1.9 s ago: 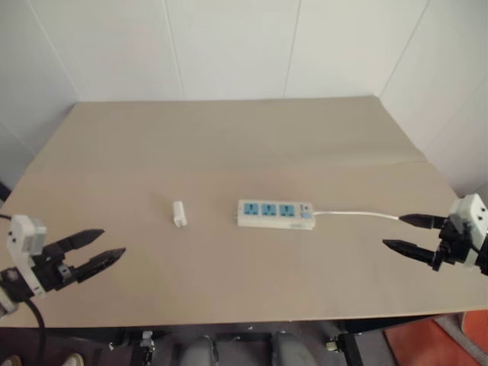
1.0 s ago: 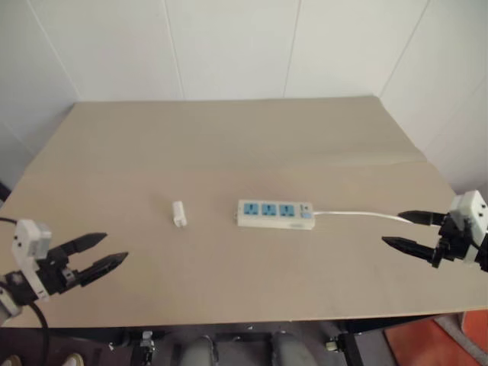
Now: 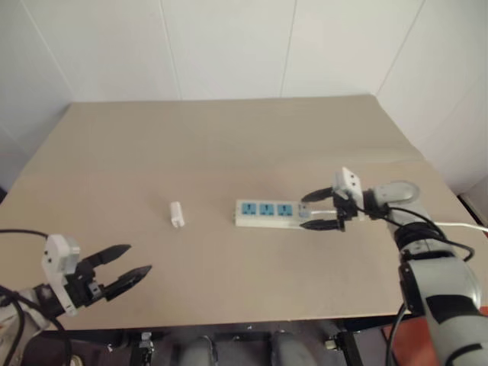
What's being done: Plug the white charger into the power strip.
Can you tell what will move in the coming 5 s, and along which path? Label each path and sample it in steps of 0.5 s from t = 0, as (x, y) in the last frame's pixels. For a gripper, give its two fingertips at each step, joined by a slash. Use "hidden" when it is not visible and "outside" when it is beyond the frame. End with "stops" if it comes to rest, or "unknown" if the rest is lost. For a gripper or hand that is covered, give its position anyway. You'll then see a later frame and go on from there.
white power strip with blue sockets: (273, 214) (271, 214) (271, 212) (270, 208) (269, 207) (268, 207) (261, 214) (248, 237) (240, 249) stops
left gripper: (131, 246)/(152, 265) (129, 247)/(150, 267) (132, 241)/(153, 263) (134, 240)/(155, 261) (138, 238)/(158, 259) (140, 238)/(160, 259) (139, 226)/(161, 245) (134, 191)/(162, 204) (165, 172)/(176, 181) (175, 184)/(155, 189) (189, 196)/(156, 202)
right gripper: (300, 200)/(299, 225) (294, 200)/(289, 224) (296, 200)/(290, 223) (298, 201)/(289, 223) (300, 205)/(289, 227) (299, 205)/(287, 227) (292, 210)/(282, 232) (281, 224)/(276, 252) (271, 230)/(270, 261) stops

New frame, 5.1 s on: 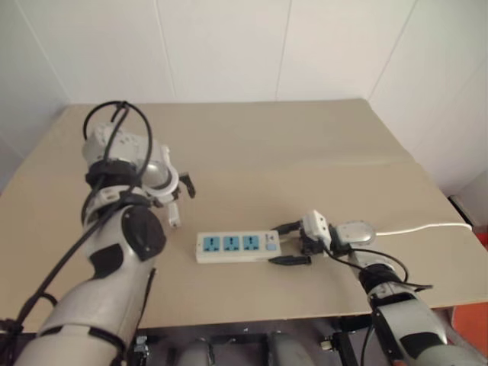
white charger: (173, 215) (173, 215) (169, 216) (178, 202) (211, 191) (238, 215) (249, 226) (250, 232) (252, 234) (253, 235) (248, 239)
left gripper: (193, 197)/(158, 204) (188, 202)/(155, 210) (178, 207)/(161, 213) (188, 191)/(170, 197) (215, 175)/(220, 179) (246, 200)/(248, 209) (258, 212)/(258, 223) (258, 219)/(258, 231) (260, 223)/(260, 234) (261, 225)/(261, 235) (256, 228)/(257, 240)

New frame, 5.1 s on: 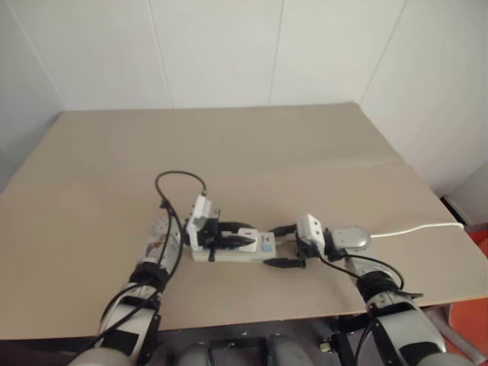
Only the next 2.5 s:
left gripper: (255, 229)/(255, 241) (249, 228)/(248, 246) (243, 227)/(243, 251) (238, 226)/(237, 257) (196, 223)/(197, 254) (155, 220)/(158, 249)
right gripper: (267, 232)/(262, 262) (266, 232)/(261, 262) (267, 233)/(262, 263) (268, 234)/(262, 264) (297, 222)/(296, 254) (326, 210)/(329, 244)

